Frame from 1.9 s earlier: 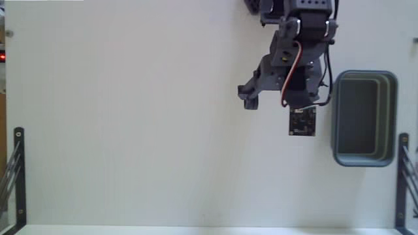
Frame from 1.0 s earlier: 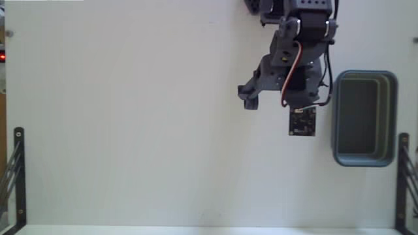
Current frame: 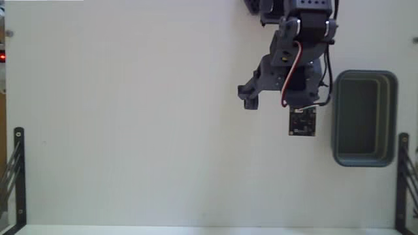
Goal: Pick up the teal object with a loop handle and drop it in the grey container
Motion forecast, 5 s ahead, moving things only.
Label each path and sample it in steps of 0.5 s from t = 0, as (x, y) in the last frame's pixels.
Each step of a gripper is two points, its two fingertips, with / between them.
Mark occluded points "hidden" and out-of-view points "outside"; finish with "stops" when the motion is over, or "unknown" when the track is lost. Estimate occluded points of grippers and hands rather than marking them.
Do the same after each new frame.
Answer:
teal cap with loop handle: hidden hidden (165, 101) (161, 99) (157, 97) stops

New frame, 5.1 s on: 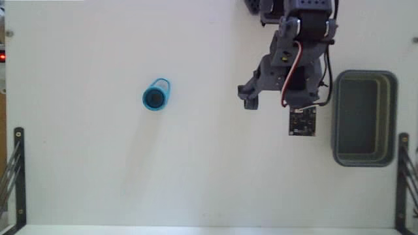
gripper: (286, 101)/(283, 48) (286, 101)/(283, 48) (286, 101)/(283, 48) (286, 101)/(283, 48) (286, 101)/(283, 48) (286, 101)/(283, 48) (282, 101)/(281, 48) (256, 98)/(268, 46) (230, 88)/(255, 42) (208, 73)/(244, 35) (205, 70)/(242, 34)

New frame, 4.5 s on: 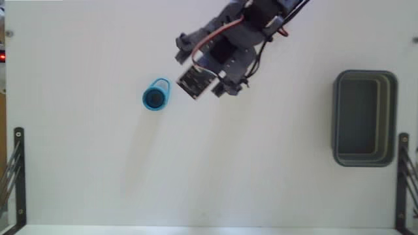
gripper: (208, 73)/(244, 35) (205, 70)/(242, 34) (203, 68)/(241, 33) (200, 70)/(240, 35) (191, 80)/(231, 44) (182, 90)/(222, 53) (175, 96)/(215, 60) (168, 98)/(209, 62) (160, 105)/(202, 70) (153, 112)/(195, 77) (153, 112)/(195, 77)

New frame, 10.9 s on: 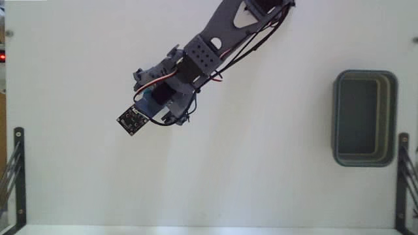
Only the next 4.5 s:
gripper: (153, 113)/(188, 84) (153, 113)/(185, 86) (153, 113)/(183, 88) (153, 114)/(181, 90) (152, 114)/(179, 92) (152, 114)/(177, 94) stops

